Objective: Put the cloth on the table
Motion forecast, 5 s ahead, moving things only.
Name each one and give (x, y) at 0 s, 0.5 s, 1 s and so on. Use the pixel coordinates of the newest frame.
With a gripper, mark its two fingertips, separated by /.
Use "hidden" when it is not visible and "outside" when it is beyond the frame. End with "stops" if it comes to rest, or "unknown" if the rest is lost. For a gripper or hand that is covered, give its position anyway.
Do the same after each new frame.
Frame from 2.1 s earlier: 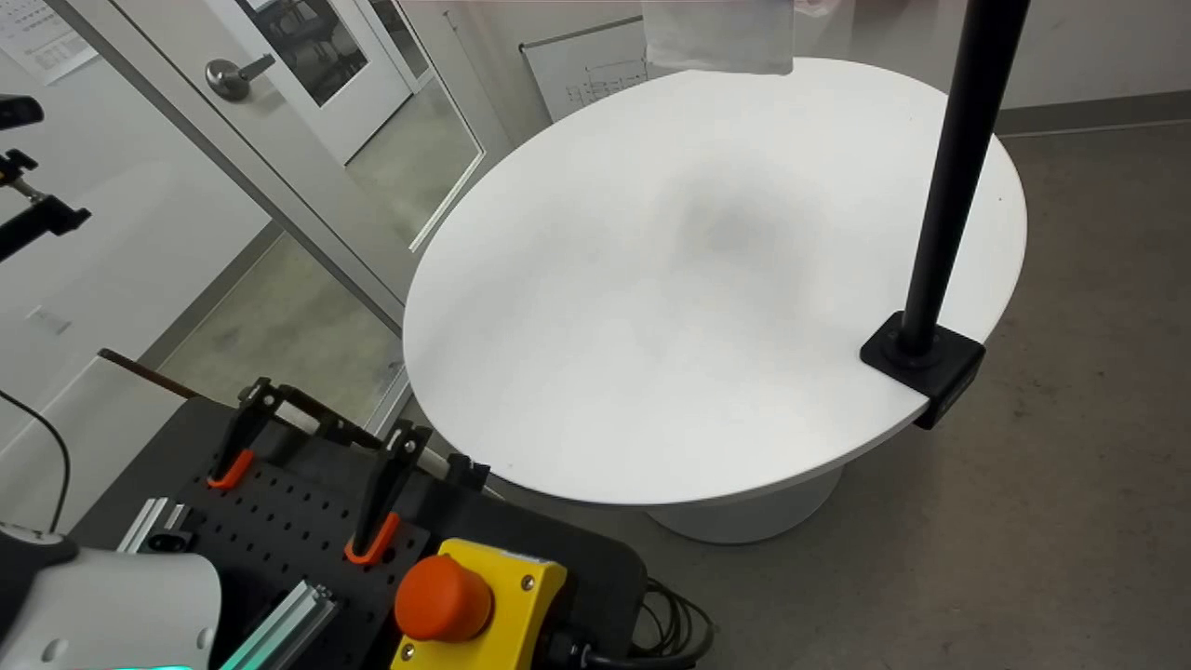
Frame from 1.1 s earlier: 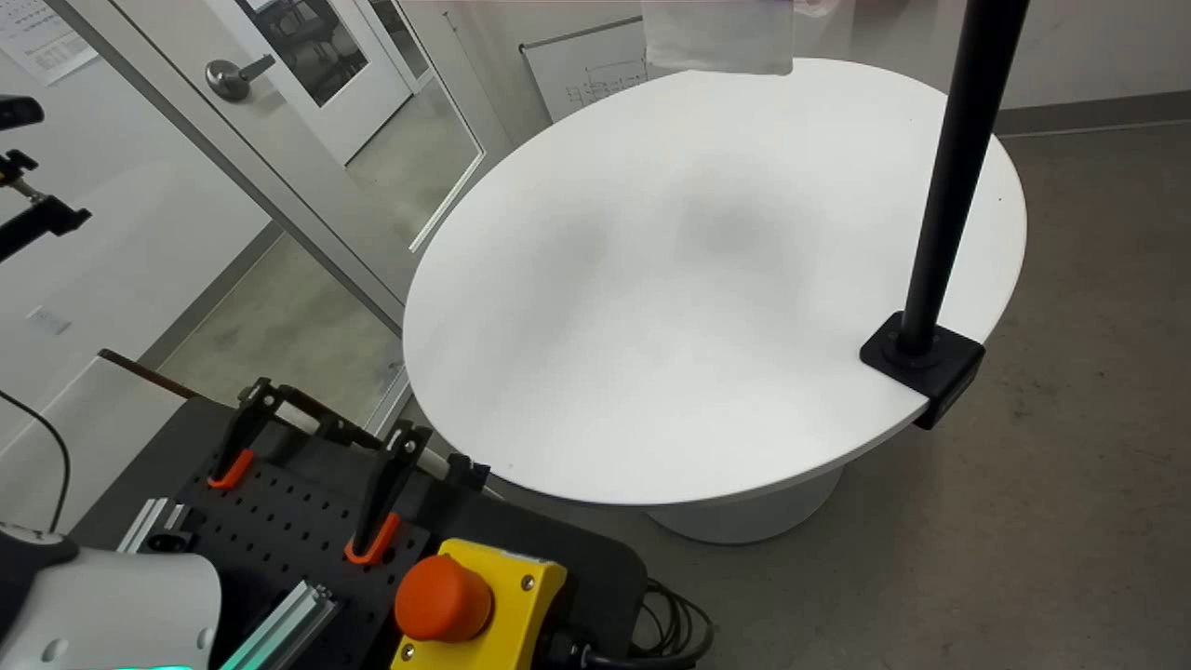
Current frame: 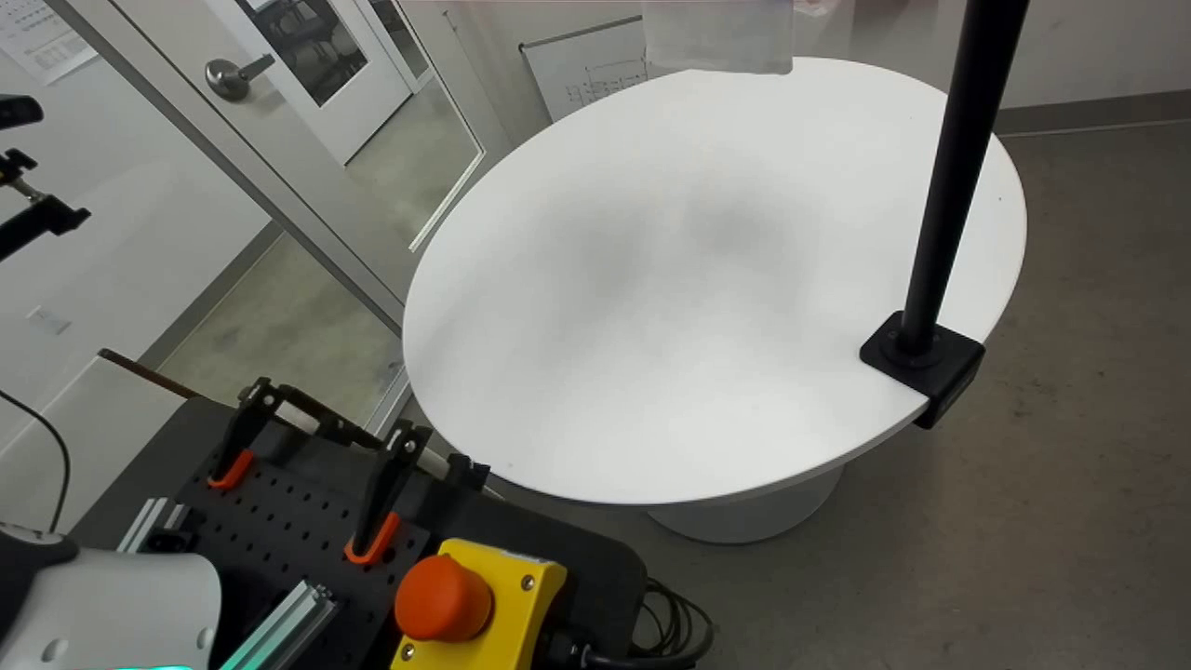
white cloth with blue stripes: (718, 26) (718, 26) (715, 24) hidden hidden (480, 15) (497, 79) (517, 158) (546, 213) (570, 241) (586, 271)
gripper: outside outside outside outside outside outside outside (499, 76)/(498, 76) (537, 145)/(535, 145) (557, 175)/(555, 175) (572, 173)/(552, 174)

